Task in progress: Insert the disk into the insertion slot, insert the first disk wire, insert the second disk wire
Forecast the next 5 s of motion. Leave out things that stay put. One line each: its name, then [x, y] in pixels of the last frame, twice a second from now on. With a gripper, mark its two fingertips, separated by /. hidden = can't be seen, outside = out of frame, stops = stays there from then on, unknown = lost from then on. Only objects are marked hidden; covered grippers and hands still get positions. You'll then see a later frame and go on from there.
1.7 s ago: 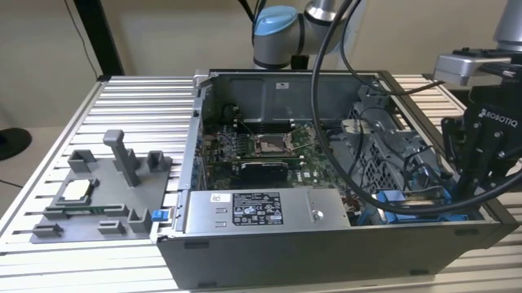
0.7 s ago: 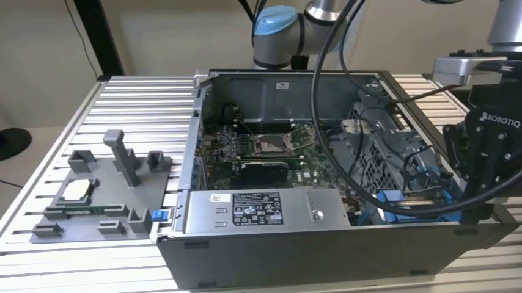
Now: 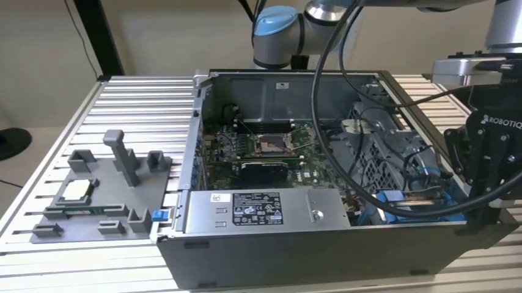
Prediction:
black disk wire: [421, 175] [421, 175] [421, 175] [421, 175] [420, 174] [419, 173] [418, 172] [416, 170] [414, 168] stops
gripper: [481, 217]/[481, 217] [482, 220]/[482, 220] [477, 218]/[477, 218] [467, 211]/[467, 211] [457, 204]/[457, 204] [456, 199]/[456, 199] [452, 195]/[452, 195] [446, 187]/[446, 187] [439, 176]/[439, 176] [433, 166]/[433, 166] [431, 164]/[431, 164]

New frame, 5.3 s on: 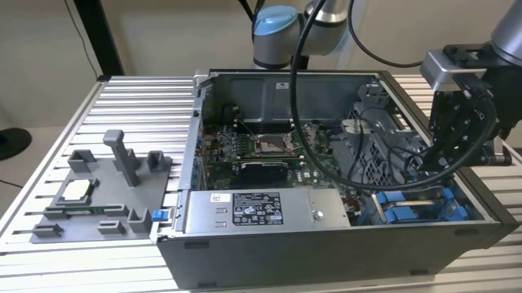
gripper: [431, 164]/[431, 164] [431, 164]/[431, 164] [431, 164]/[431, 164] [431, 164]/[431, 164] [433, 165]/[433, 165] [436, 169]/[436, 169] [437, 175]/[437, 175] [433, 178]/[433, 178] [433, 181]/[433, 181] [435, 183]/[435, 183] [436, 184]/[436, 184]

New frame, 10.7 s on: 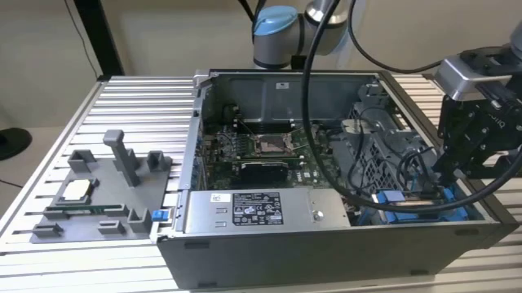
gripper: [443, 173]/[443, 173] [452, 172]/[452, 172] [459, 171]/[459, 171] [457, 171]/[457, 171] [455, 170]/[455, 170] [453, 170]/[453, 170] [444, 140]/[474, 189] [443, 139]/[472, 188] [443, 139]/[472, 188] [452, 166]/[452, 166] [453, 167]/[453, 167]

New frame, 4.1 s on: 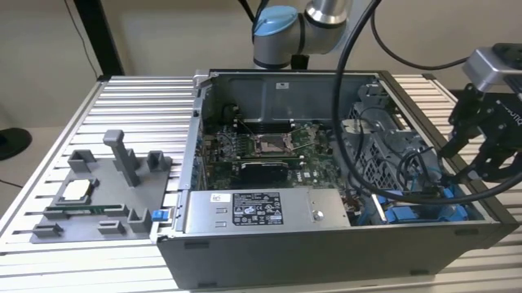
gripper: [444, 139]/[472, 188] [452, 166]/[452, 166] [453, 167]/[453, 167] [453, 168]/[453, 168] [453, 169]/[453, 169] [451, 171]/[451, 171] [448, 144]/[469, 193] [449, 145]/[469, 194] stops

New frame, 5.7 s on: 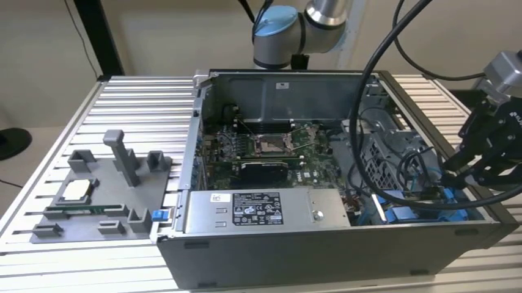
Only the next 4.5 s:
gripper: [449, 148]/[469, 197] [448, 146]/[467, 195] [448, 145]/[466, 195] [447, 145]/[465, 194] [446, 144]/[465, 194] [448, 172]/[448, 172] [448, 172]/[448, 172] [447, 171]/[447, 171] [447, 170]/[447, 170] [445, 167]/[445, 167]

